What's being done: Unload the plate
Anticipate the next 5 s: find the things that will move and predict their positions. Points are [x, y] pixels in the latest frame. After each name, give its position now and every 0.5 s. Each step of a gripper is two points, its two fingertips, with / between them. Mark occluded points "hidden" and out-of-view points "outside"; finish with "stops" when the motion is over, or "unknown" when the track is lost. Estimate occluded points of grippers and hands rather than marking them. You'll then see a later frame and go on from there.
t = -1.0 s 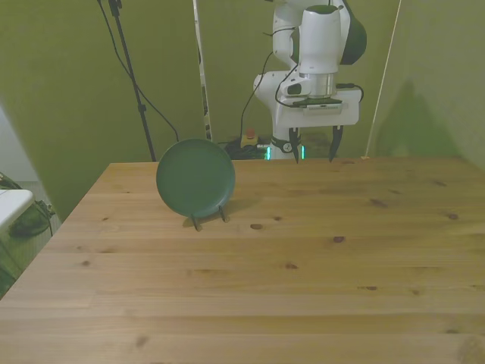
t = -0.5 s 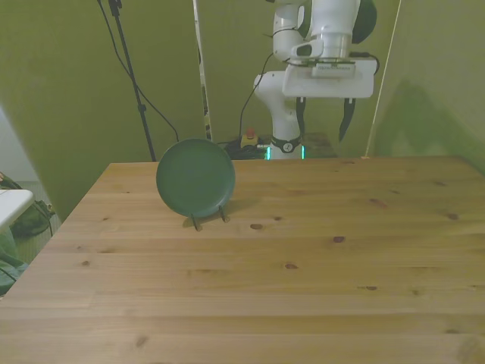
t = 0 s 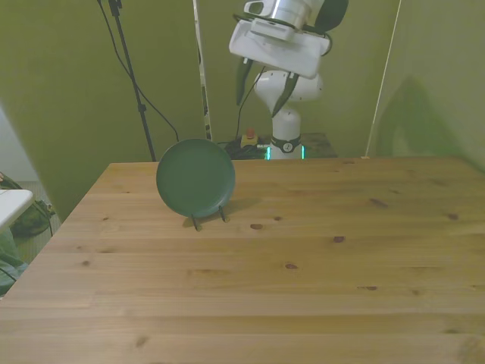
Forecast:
green plate: [196, 178] [196, 178] [196, 178] [196, 178] [196, 178] [196, 176] [196, 175] [217, 172] [292, 169] [357, 211] [376, 250]
black wire plate stand: [200, 195] [200, 195] [200, 195] [200, 195] [200, 195] [202, 192] [205, 192] [212, 198] stops
gripper: [238, 102]/[270, 114] [191, 115]/[216, 127] [186, 135]/[209, 148] [178, 133]/[199, 148] [174, 135]/[191, 150] [171, 139]/[181, 148] [176, 145]/[176, 146] [179, 142]/[179, 142] [237, 126]/[237, 126] [326, 189]/[326, 189] [330, 236]/[330, 236]

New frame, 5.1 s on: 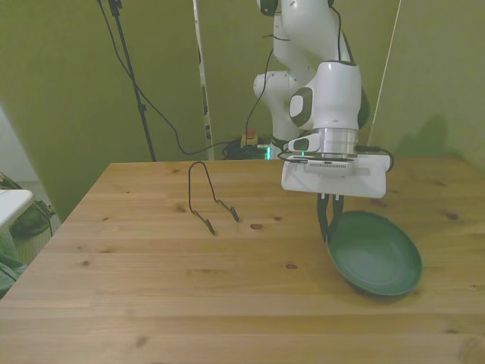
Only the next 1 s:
gripper: [328, 237]/[328, 237] [322, 240]/[322, 240] [319, 207]/[335, 209]

